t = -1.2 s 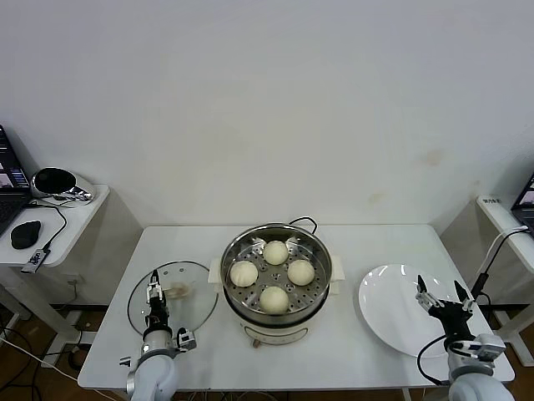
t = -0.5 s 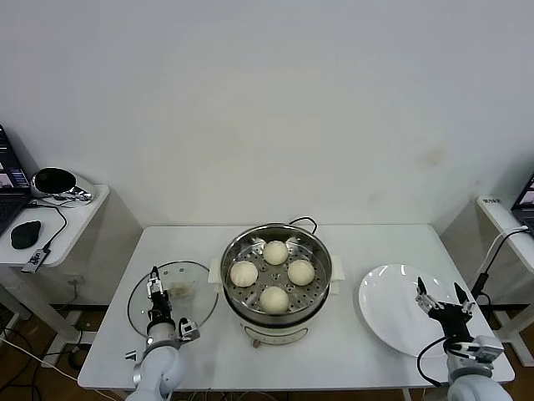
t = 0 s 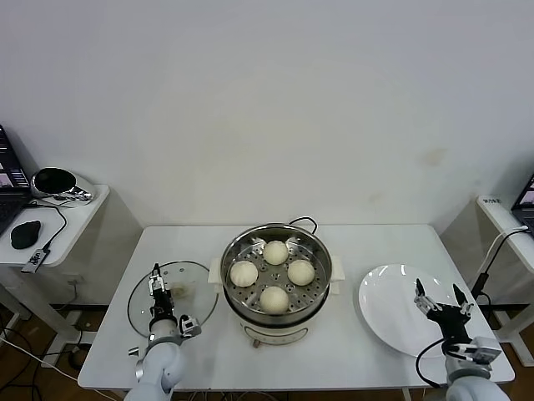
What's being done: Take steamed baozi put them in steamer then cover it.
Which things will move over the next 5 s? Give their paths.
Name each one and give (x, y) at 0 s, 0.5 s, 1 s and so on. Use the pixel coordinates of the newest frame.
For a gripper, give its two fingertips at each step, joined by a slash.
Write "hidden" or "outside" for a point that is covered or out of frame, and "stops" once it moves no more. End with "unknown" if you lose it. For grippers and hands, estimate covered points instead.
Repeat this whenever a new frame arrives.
glass lid with white handle: (173, 298) (171, 298) (170, 298) (159, 296) (144, 286) (154, 265) (216, 252) (264, 252) (279, 260) (277, 263) (276, 266)
robot's left gripper: (155, 247)/(166, 266) (151, 248)/(160, 264) (157, 258)/(160, 263) (151, 256)/(152, 258) (115, 249)/(116, 251) (128, 220)/(130, 222) (197, 203)/(198, 205) (259, 203)/(259, 206) (270, 214)/(271, 217) (268, 220)/(269, 222) (268, 221)/(268, 224)
robot's right gripper: (457, 273)/(421, 266) (456, 274)/(420, 268) (457, 275)/(421, 269) (459, 273)/(422, 266) (464, 274)/(428, 265) (466, 283)/(429, 273) (470, 289)/(433, 278) (465, 293)/(429, 282) (463, 295)/(427, 283) stops

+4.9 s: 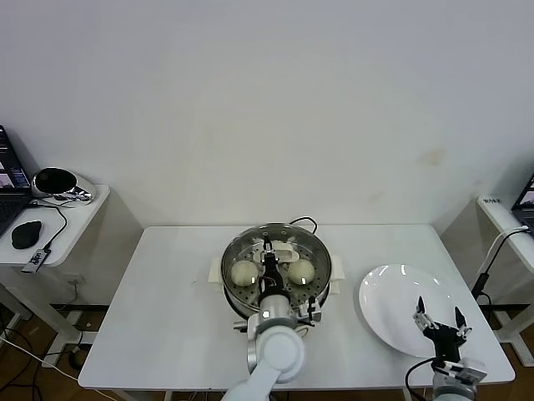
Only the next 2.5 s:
robot's left gripper: (268, 221)/(269, 223) (267, 224)/(267, 227) (268, 220)/(271, 233) (276, 217)/(283, 243) (236, 209)/(258, 234) (171, 256)/(210, 269)
robot's right gripper: (461, 296)/(426, 284) (461, 297)/(426, 285) (461, 298)/(425, 286) (461, 299)/(425, 287) (443, 288)/(407, 281) (405, 294)/(371, 295)

